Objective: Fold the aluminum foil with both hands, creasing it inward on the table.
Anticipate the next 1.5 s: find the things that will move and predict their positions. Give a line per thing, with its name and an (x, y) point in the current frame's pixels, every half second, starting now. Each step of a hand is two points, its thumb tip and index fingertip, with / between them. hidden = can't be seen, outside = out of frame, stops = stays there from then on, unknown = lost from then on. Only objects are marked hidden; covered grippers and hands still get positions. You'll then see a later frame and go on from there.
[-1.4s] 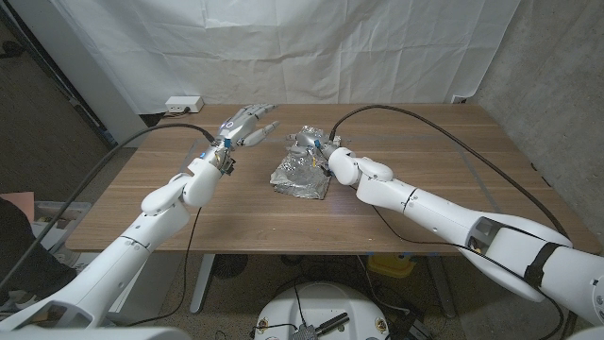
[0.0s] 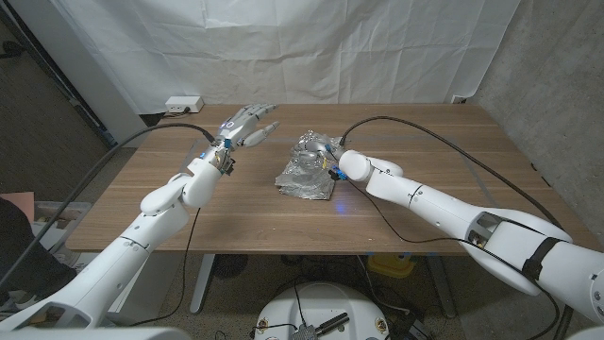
right robot hand: (300, 156)/(294, 146) (303, 144)/(293, 134) (304, 128)/(296, 121) (314, 116)/(307, 109)

